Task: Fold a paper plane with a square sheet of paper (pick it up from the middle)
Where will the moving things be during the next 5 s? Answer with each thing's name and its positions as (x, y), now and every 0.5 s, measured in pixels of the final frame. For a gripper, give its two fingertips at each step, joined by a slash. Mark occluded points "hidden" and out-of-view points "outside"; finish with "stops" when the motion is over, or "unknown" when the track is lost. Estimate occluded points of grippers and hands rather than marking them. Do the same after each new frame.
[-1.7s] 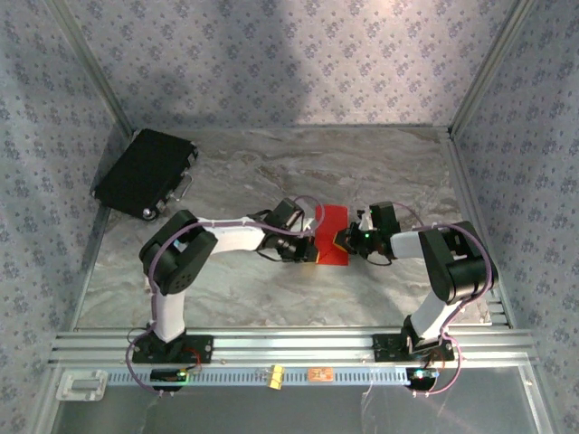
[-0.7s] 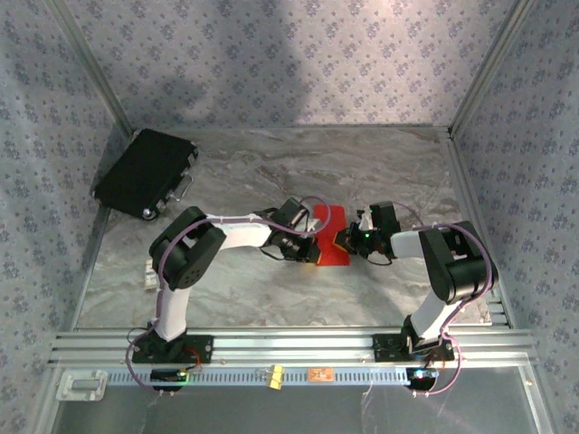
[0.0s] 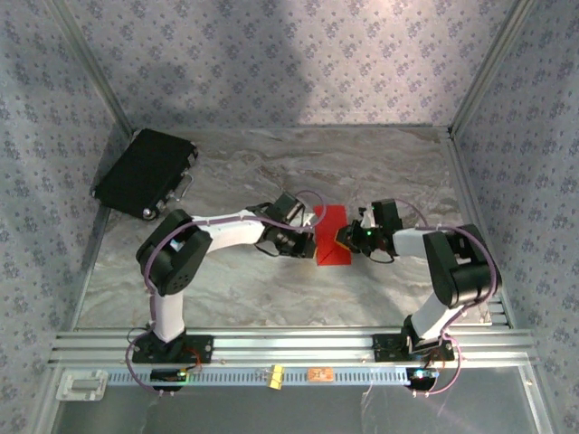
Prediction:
robot's left gripper: (312, 256)/(313, 256) (327, 230)/(328, 230) (323, 244)/(323, 244) (324, 245)/(324, 245) (324, 245)/(324, 245) (324, 245)/(324, 245) (324, 245)/(324, 245) (324, 245)/(324, 245) (319, 243)/(324, 244) (301, 230)/(308, 230) (292, 222)/(299, 221)
robot's right gripper: (335, 239)/(337, 241) (348, 239)/(355, 244) (342, 249)/(352, 257) (337, 253)/(349, 261) (331, 236)/(342, 247) (337, 234)/(344, 242) (340, 230)/(345, 236) (341, 231)/(344, 235) (343, 234)/(343, 234) (349, 231)/(349, 231) (349, 233)/(349, 233)

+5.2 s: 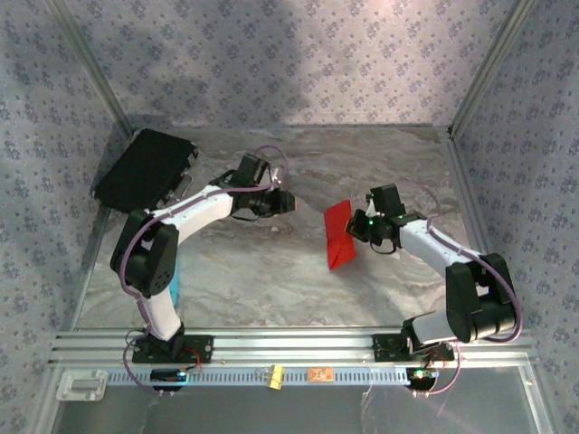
red folded paper: (340, 234) (347, 239) (349, 238) (352, 236) (328, 237) (315, 240) stops
robot's left gripper: (287, 211)/(295, 209) (279, 216)/(289, 213) (251, 231)/(269, 227) (228, 229)/(247, 220) (217, 229)/(235, 218) (225, 227)/(241, 217) (259, 231)/(274, 224) (277, 234)/(291, 227) (292, 240)/(304, 233) (299, 242)/(306, 239) (304, 238)/(304, 238)
robot's right gripper: (348, 230)/(348, 230) (354, 231)/(354, 231) (354, 230)/(355, 230) (354, 223)/(354, 223) (318, 230)/(319, 230) (291, 232)/(307, 232) (329, 240)/(330, 241) (326, 247)/(326, 248) stops

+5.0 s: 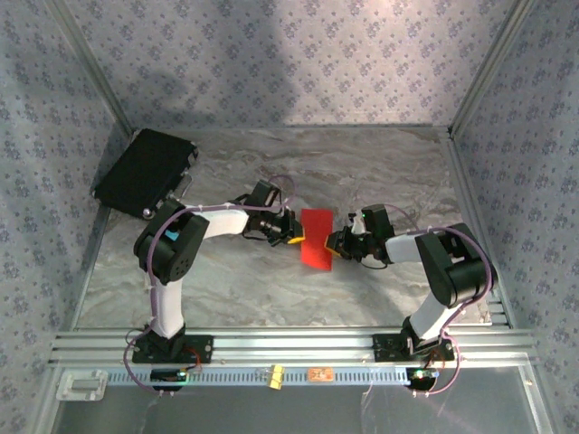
red folded paper: (317, 239) (309, 235) (302, 231) (300, 229) (300, 229) (300, 229) (300, 229) (299, 236) (297, 248) stops
robot's left gripper: (304, 238)/(304, 238) (293, 238)/(293, 238) (289, 235)/(289, 235) (289, 235)/(289, 235) (289, 236)/(289, 236) (289, 236)/(289, 236) (283, 238)/(289, 233) (269, 216)/(276, 211) (295, 224)/(297, 223) (298, 240)/(299, 239) (299, 240)/(299, 240)
robot's right gripper: (325, 245)/(327, 247) (315, 235)/(329, 237) (293, 266)/(307, 251) (289, 264)/(301, 248) (294, 259)/(300, 252) (294, 258)/(299, 253) (296, 255)/(296, 254) (293, 257)/(293, 257) (290, 270)/(290, 270) (292, 273)/(292, 272) (299, 263)/(299, 263)

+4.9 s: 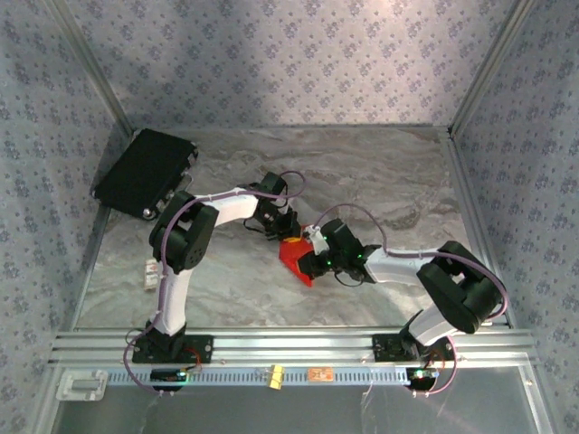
robot's left gripper: (298, 240)/(299, 240) (298, 240)/(300, 240) (298, 240)/(300, 240) (298, 240)/(300, 240) (298, 240)/(300, 240) (299, 240)/(300, 240) (299, 240)/(300, 240) (293, 234)/(302, 232) (287, 239)/(288, 239) (296, 244)/(296, 243) (299, 250)/(300, 250)
robot's right gripper: (298, 265)/(298, 265) (304, 262)/(305, 262) (307, 263)/(308, 262) (307, 264)/(308, 264) (307, 263)/(307, 262) (307, 262)/(308, 261) (307, 262)/(308, 262) (306, 262)/(306, 261) (306, 261)/(307, 261) stops

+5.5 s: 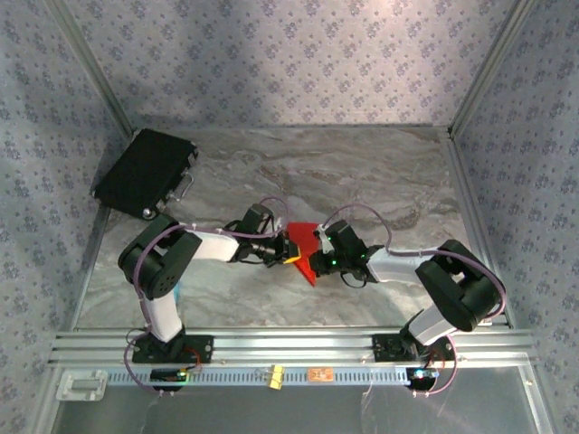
robot's right gripper: (311, 262)/(311, 262) (309, 263)/(312, 262) (311, 256)/(319, 255) (295, 267)/(296, 267) (298, 275)/(299, 275) (301, 278)/(303, 278) (311, 287)/(313, 287) (302, 267)/(303, 267) (305, 274)/(305, 274) stops

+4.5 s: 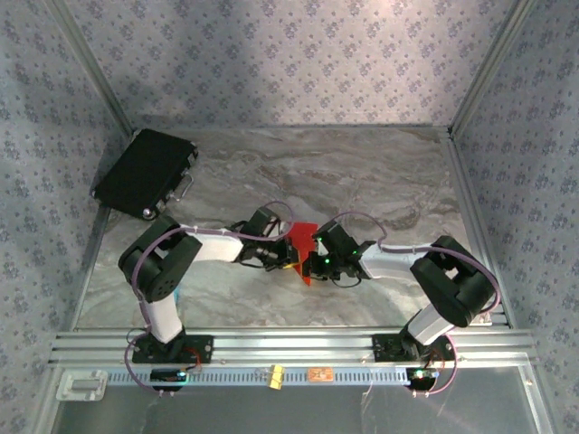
robot's left gripper: (298, 262)/(299, 262) (291, 257)/(292, 256) (277, 247)/(277, 247) (288, 247)/(289, 247) (282, 247)/(282, 247) (285, 241)/(286, 241) (290, 252)/(291, 252) stops
robot's right gripper: (304, 274)/(304, 274) (303, 273)/(304, 273) (303, 273)/(304, 273) (304, 273)/(304, 273) (304, 273)/(304, 273) (305, 272)/(305, 272) (307, 272)/(307, 272) (294, 265)/(294, 265) (301, 273)/(301, 273) (294, 265)/(294, 265) (316, 284)/(317, 284)

